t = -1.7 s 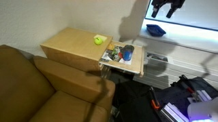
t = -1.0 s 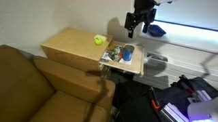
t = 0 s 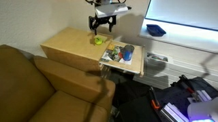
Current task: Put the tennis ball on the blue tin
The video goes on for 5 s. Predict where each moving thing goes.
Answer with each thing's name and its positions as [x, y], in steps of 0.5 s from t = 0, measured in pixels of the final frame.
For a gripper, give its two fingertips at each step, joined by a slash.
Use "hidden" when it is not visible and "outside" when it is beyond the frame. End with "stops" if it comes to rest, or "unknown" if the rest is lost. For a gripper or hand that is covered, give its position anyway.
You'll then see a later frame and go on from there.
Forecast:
yellow tennis ball: [98, 41] [98, 41] [98, 41] [98, 41] [98, 41] [99, 41] [99, 41] [99, 42] [100, 39] [107, 27] [115, 27]
gripper: [109, 31]/[96, 34] [109, 36]/[96, 36] [101, 36]/[91, 34] [101, 40]/[92, 36] [102, 40]/[94, 36] [103, 41]/[95, 36] [103, 42]/[95, 37] [102, 44]/[96, 40] [102, 42]/[97, 39] [109, 28]/[103, 25] [122, 28]/[115, 26]

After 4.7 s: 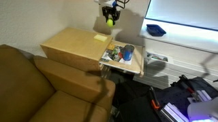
yellow tennis ball: [110, 23] [117, 29] [123, 35] [126, 39] [127, 41] [128, 41] [128, 43] [129, 44] stops
gripper: [114, 24]/[108, 22] [124, 33]/[117, 30] [128, 40]/[122, 36] [129, 42]/[123, 38] [130, 44]/[124, 40] [131, 44]/[125, 40] [131, 45]/[126, 41] [132, 46]/[126, 42] stops

